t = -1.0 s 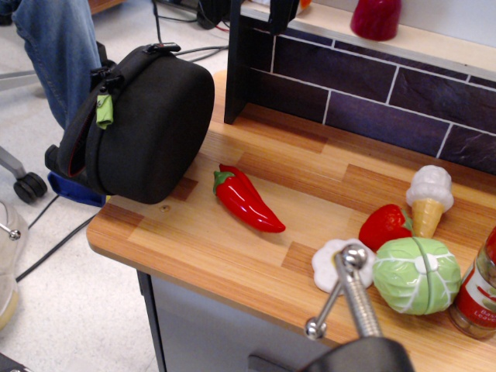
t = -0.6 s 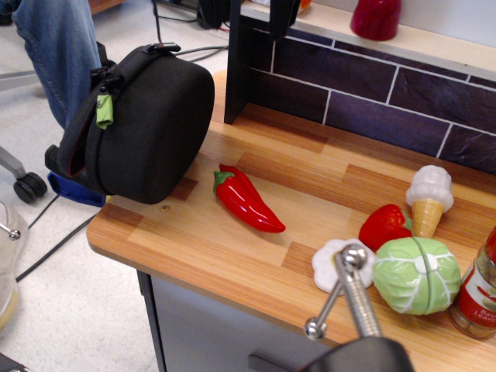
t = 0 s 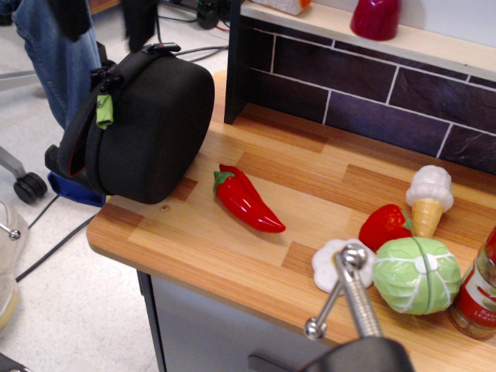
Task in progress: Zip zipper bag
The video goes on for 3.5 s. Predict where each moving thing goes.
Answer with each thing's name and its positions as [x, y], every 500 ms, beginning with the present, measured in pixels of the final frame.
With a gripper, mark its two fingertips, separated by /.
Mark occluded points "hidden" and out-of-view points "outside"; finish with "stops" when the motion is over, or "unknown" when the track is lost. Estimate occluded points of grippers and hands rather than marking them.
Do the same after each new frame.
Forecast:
green zipper pull tab: [105, 110] [105, 110] [105, 110] [102, 111] [87, 115] [65, 133] hidden hidden
black robot gripper: [74, 40]/[137, 50] [54, 82]/[116, 94] [64, 103]/[122, 115] [79, 118]/[126, 128] [81, 120]/[96, 126] [60, 144]/[75, 149] [68, 186]/[79, 191] [74, 219]/[83, 225]

